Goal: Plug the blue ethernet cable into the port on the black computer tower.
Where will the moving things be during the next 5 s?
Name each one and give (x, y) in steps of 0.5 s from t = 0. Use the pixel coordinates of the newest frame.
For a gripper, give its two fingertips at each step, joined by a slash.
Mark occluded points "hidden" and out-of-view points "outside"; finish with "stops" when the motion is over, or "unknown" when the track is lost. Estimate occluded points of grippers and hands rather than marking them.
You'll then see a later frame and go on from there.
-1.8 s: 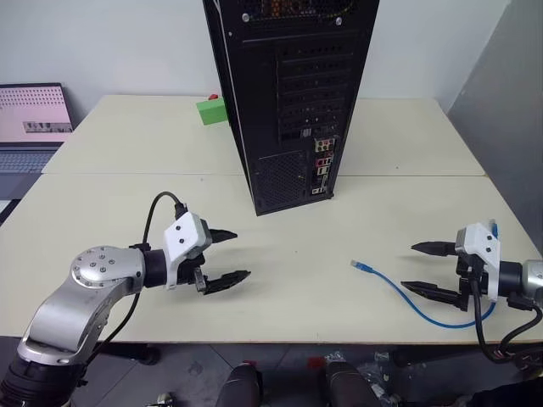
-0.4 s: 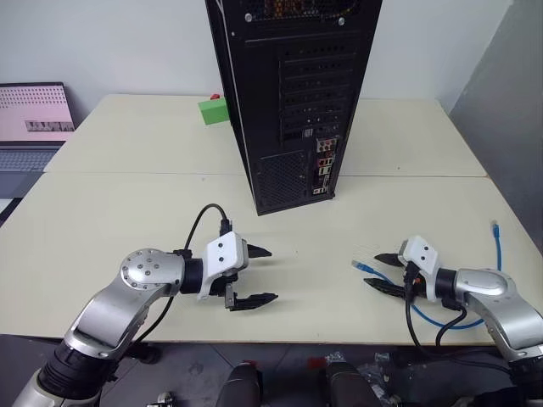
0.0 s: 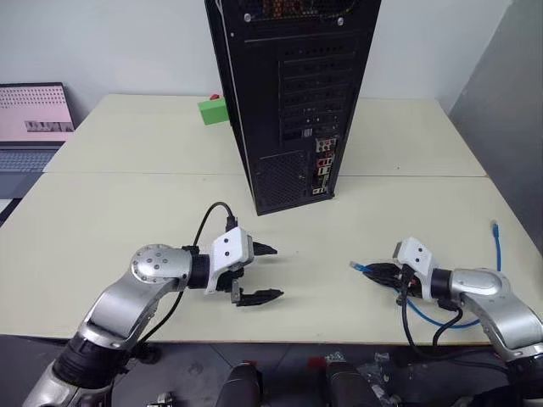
blue ethernet cable: (444, 288) (417, 282) (408, 282) (405, 281) (403, 278) (401, 274) (398, 271) (396, 271) (395, 272) (397, 256) (398, 241)
left gripper: (277, 252)/(284, 293) (294, 253)/(299, 291) (306, 257)/(307, 280) (310, 264)/(310, 274) (310, 260)/(308, 269) (309, 252)/(305, 262) (310, 246)/(305, 257) (309, 242)/(304, 255) (305, 237)/(304, 254) (291, 207)/(302, 230) (276, 178)/(300, 206)
right gripper: (364, 267)/(362, 272) (327, 264)/(327, 270) (316, 268)/(315, 274) (313, 266)/(312, 275) (325, 251)/(322, 273) (326, 243)/(320, 270) (311, 247)/(305, 266) (309, 247)/(306, 258) (308, 247)/(307, 253) (321, 214)/(319, 219) (334, 180)/(331, 185)

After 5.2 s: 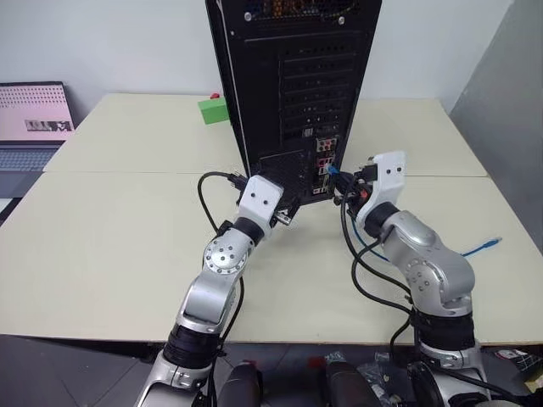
blue ethernet cable: (397, 237) (395, 237) (393, 237) (393, 237) (390, 237) (391, 237) (391, 237) (390, 236) (387, 235) (384, 234) (380, 233)
right gripper: (335, 172)/(332, 176) (332, 170)/(329, 174) (330, 168)/(327, 172) (332, 168)/(328, 172) (326, 169)/(322, 173) (328, 170)/(325, 174) (328, 169)/(325, 173) (328, 167)/(325, 171) (325, 166)/(322, 170) (322, 166)/(318, 170) (318, 166)/(315, 170)

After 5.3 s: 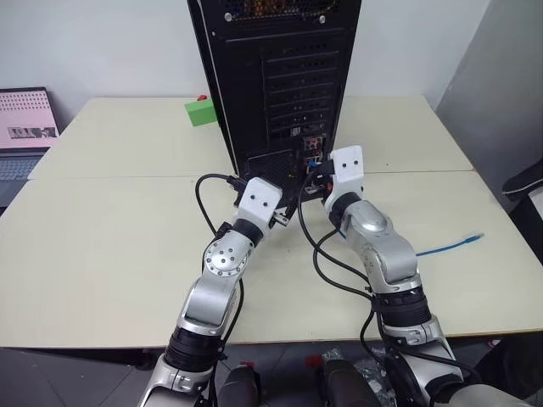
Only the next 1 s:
left gripper: (271, 170)/(298, 198) (257, 181)/(288, 205) (243, 191)/(277, 216)
right gripper: (316, 165)/(313, 170) (339, 170)/(320, 184) (356, 172)/(331, 196)

